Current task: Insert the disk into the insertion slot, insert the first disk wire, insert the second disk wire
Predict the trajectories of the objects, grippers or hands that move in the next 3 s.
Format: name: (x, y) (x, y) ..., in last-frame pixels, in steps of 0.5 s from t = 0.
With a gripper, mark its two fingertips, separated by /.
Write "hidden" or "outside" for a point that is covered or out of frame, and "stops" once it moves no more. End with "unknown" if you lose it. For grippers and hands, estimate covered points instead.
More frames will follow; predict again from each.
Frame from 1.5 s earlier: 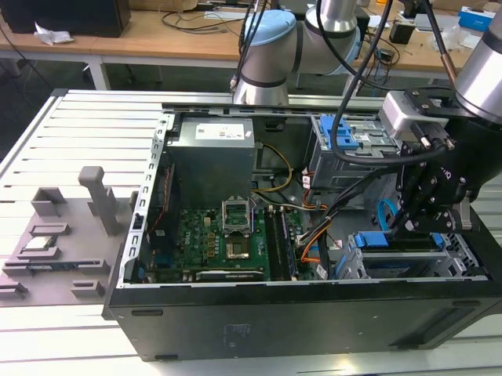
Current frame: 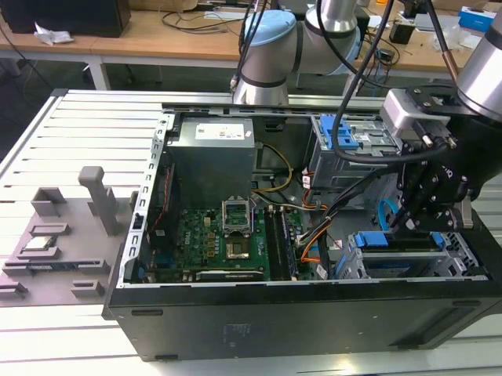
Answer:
black Robotiq gripper: (392, 232)/(395, 237) (392, 231)/(395, 236) (393, 228)/(398, 234) (396, 219)/(402, 225) (400, 209)/(406, 215) (402, 203)/(409, 210) (404, 201)/(410, 207)

